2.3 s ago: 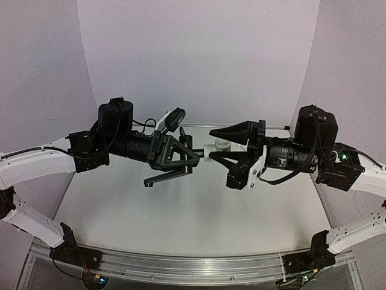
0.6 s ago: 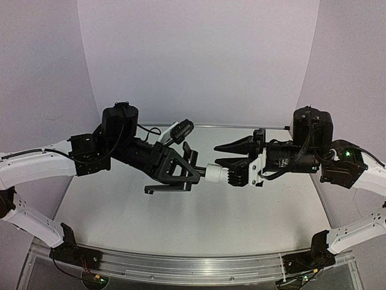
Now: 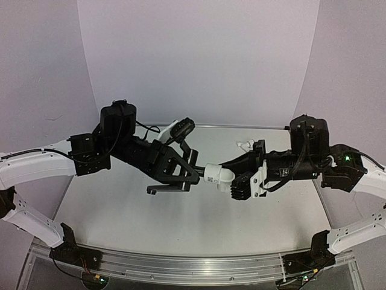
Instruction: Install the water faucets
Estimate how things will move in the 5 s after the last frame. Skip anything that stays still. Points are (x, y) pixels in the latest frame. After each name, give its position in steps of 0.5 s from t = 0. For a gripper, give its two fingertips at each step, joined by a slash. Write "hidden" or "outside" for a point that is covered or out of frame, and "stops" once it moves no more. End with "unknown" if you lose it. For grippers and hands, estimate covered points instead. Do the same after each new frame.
dark metal faucet with long spout: (181, 176) (183, 167) (181, 165) (181, 165) (183, 164) (184, 165) (183, 167) (182, 172) (183, 173) (183, 171) (184, 166)
white plastic elbow fitting: (220, 176) (222, 164) (220, 163) (220, 160) (221, 156) (222, 153) (220, 158) (220, 168) (221, 172) (222, 171) (222, 164)
robot's left gripper: (198, 179)/(197, 177) (201, 168)/(199, 166) (199, 167)/(197, 165) (199, 166)/(196, 164) (201, 164)/(199, 162) (202, 164)/(202, 162) (202, 170)/(202, 168) (200, 176)/(199, 174) (201, 175)/(199, 174) (200, 177)/(199, 175) (202, 169)/(200, 167)
robot's right gripper: (219, 172)/(219, 168) (219, 182)/(219, 180) (220, 167)/(220, 165) (221, 168)/(220, 161) (222, 175)/(221, 168) (220, 168)/(219, 161) (219, 154)/(219, 147) (218, 157)/(218, 150) (221, 157)/(222, 152) (222, 161)/(222, 157) (222, 181)/(222, 177)

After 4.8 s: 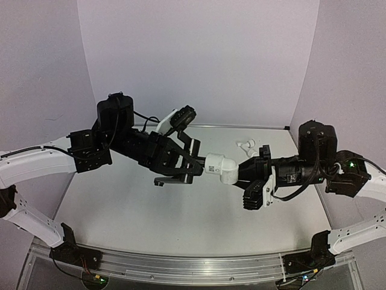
dark metal faucet with long spout: (184, 167) (185, 164) (183, 160) (182, 159) (179, 166) (179, 168) (176, 169) (177, 167) (179, 163) (186, 171) (185, 173)
white plastic elbow fitting: (222, 167) (222, 159) (221, 149) (220, 147) (217, 158) (217, 163) (215, 165) (216, 161) (220, 154) (226, 165) (225, 167)
robot's left gripper: (202, 171)/(200, 169) (203, 167)/(202, 165) (203, 162)/(203, 161) (202, 161)/(202, 160) (199, 167)/(200, 166) (198, 171)/(198, 171) (196, 173)/(197, 172) (195, 172)/(193, 171) (200, 164)/(199, 162) (206, 171)/(207, 168) (205, 174)/(206, 170)
robot's right gripper: (222, 179)/(222, 174) (222, 179)/(221, 173) (216, 171)/(216, 163) (215, 167)/(215, 159) (216, 156)/(216, 148) (215, 152)/(216, 149) (215, 155)/(215, 151) (223, 146)/(225, 127) (235, 164)/(237, 128) (225, 166)/(223, 152) (223, 164)/(222, 154)

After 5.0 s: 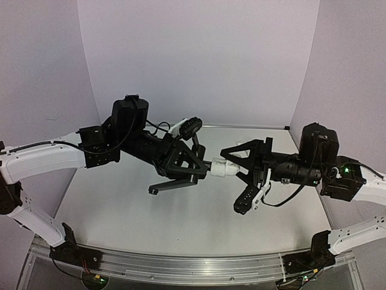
dark metal faucet with long spout: (185, 173) (181, 173) (174, 158) (174, 156) (181, 165) (184, 170) (185, 172) (186, 173) stops
white plastic elbow fitting: (225, 167) (221, 168) (211, 146) (206, 144) (206, 156) (207, 161) (209, 163) (211, 164) (214, 169) stops
robot's left gripper: (205, 174)/(206, 170) (201, 175)/(202, 172) (194, 156)/(198, 156) (187, 145)/(193, 145) (190, 164)/(196, 167) (197, 169)/(203, 172) (198, 169)/(203, 173) (198, 171)/(203, 174) (196, 171)/(206, 177) (192, 170)/(211, 184) (167, 160)/(191, 164)
robot's right gripper: (223, 164)/(222, 154) (220, 170)/(217, 154) (231, 184)/(230, 145) (238, 176)/(246, 137) (246, 168)/(259, 134) (250, 165)/(263, 130) (249, 165)/(262, 130) (247, 167)/(260, 132) (247, 167)/(259, 131) (247, 166)/(259, 131) (245, 158)/(261, 130)

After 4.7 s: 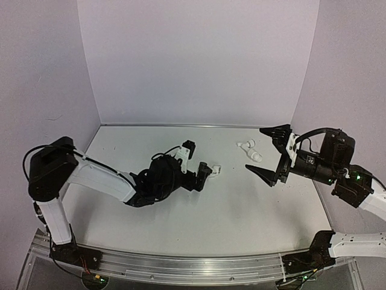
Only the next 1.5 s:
robot's left gripper: (186, 162)/(208, 172) (136, 154)/(160, 152) (110, 161)/(130, 152) (108, 168)/(125, 156)
robot's right gripper: (247, 165)/(261, 131) (244, 152)/(263, 133) (253, 133)/(272, 125) (270, 150)/(288, 147)

